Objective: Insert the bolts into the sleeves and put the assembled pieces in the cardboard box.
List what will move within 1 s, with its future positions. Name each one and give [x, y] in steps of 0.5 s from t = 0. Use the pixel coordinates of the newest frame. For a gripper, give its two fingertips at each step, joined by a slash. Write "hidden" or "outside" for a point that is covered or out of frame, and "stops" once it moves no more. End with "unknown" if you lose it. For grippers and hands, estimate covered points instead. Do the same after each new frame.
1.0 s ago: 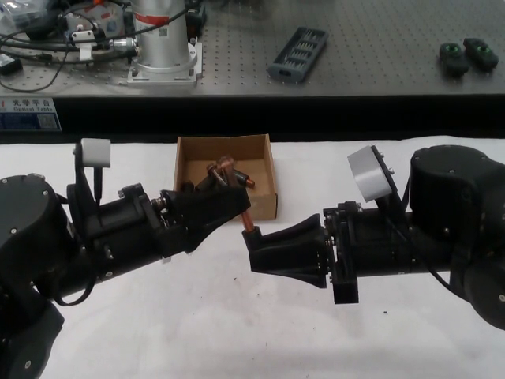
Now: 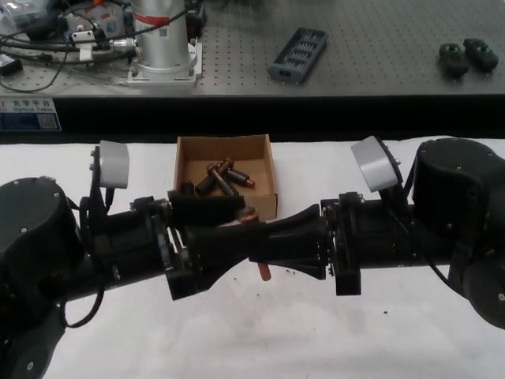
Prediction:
copper bolt: [255, 241] [245, 188] [233, 145]
black sleeve: [257, 246] [246, 189] [233, 146]
robot's left gripper: [244, 212]/[260, 229] [147, 195]/[169, 205] [98, 236]/[124, 233]
robot's right gripper: [253, 249]/[254, 244] [249, 225]/[251, 221] [221, 143]/[226, 143]

